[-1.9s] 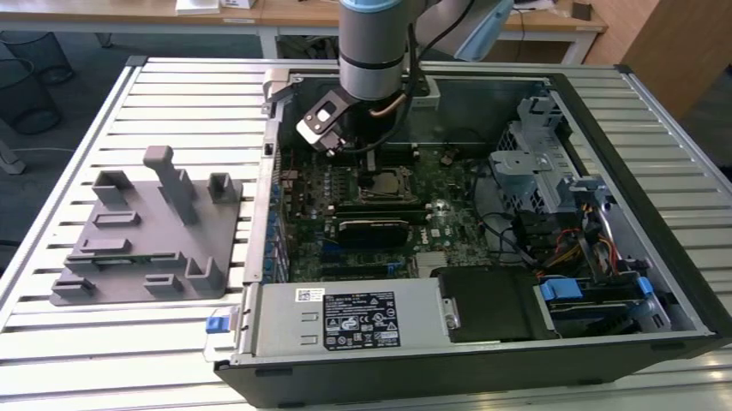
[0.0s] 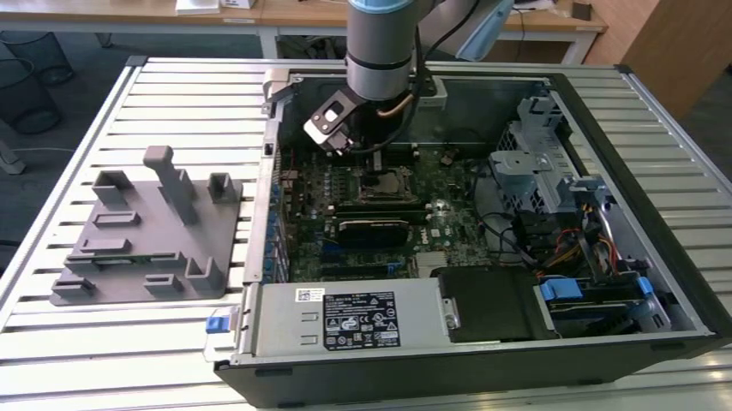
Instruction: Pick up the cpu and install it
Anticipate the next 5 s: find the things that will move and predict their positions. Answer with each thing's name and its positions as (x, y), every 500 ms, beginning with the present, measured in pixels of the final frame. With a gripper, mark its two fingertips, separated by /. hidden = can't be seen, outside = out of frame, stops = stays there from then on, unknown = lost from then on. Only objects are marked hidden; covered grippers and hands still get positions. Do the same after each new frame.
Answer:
gripper: (370, 188)/(370, 188) (370, 186)/(370, 186) (370, 182)/(370, 181) (371, 177)/(371, 177) (375, 176)/(375, 176) (380, 176)/(380, 176) (386, 176)/(386, 176) stops

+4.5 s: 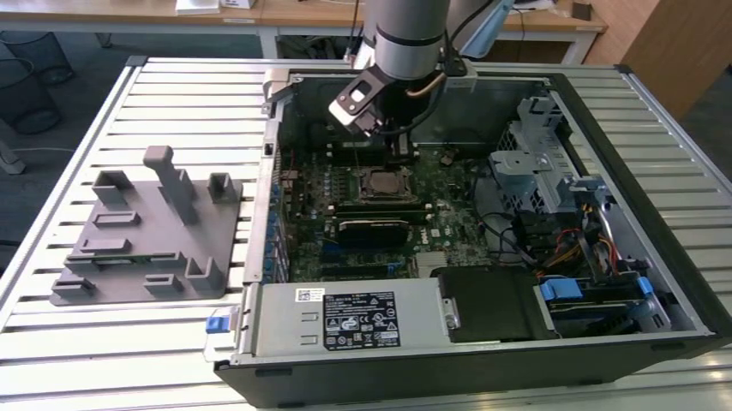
gripper: (390, 175)/(390, 175) (391, 173)/(391, 173) (391, 171)/(391, 170) (391, 168)/(391, 168) (392, 162)/(392, 162) (393, 155)/(393, 154) stops

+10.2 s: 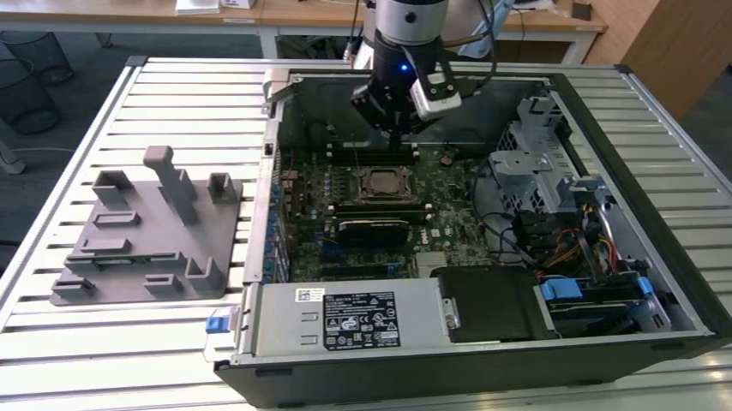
gripper: (393, 157)/(393, 157) (393, 157)/(392, 157) (392, 158)/(391, 158) (381, 159)/(381, 159) (369, 159)/(368, 159) (364, 159)/(364, 159) (358, 159)/(358, 159) (355, 160)/(354, 160) (350, 160)/(350, 160) stops

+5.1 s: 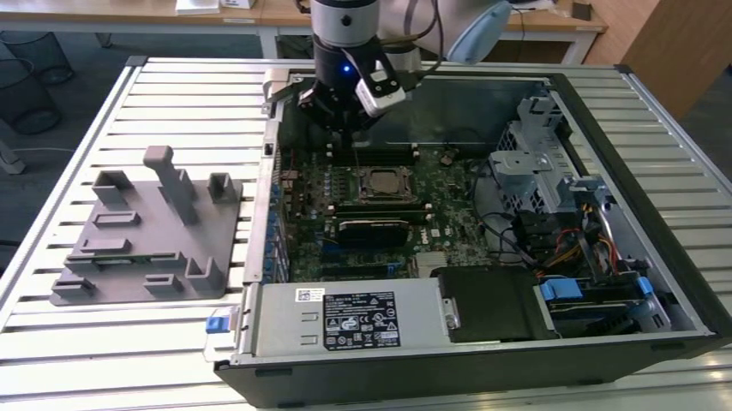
metal CPU socket lever: (357, 156) (357, 156) (358, 156) (362, 156) (365, 155) (369, 156) (372, 157) (375, 158) stops
gripper: (347, 156)/(346, 156) (346, 153)/(346, 153) (348, 152)/(348, 152) (352, 152)/(351, 152) (362, 152)/(362, 152) (367, 152)/(366, 152) (367, 154)/(366, 154) (367, 158)/(366, 158) (370, 160)/(370, 160) stops

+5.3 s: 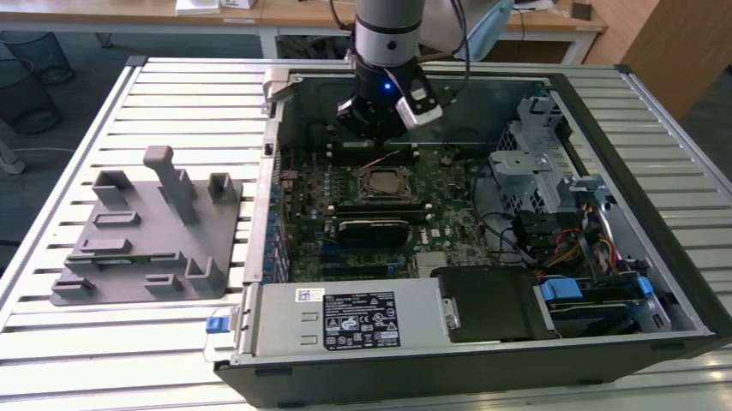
gripper: (377, 160)/(376, 160) (378, 161)/(377, 161) (382, 161)/(382, 161) (385, 161)/(385, 161) (388, 162)/(387, 162) (390, 163)/(390, 163) (390, 166)/(390, 166) stops

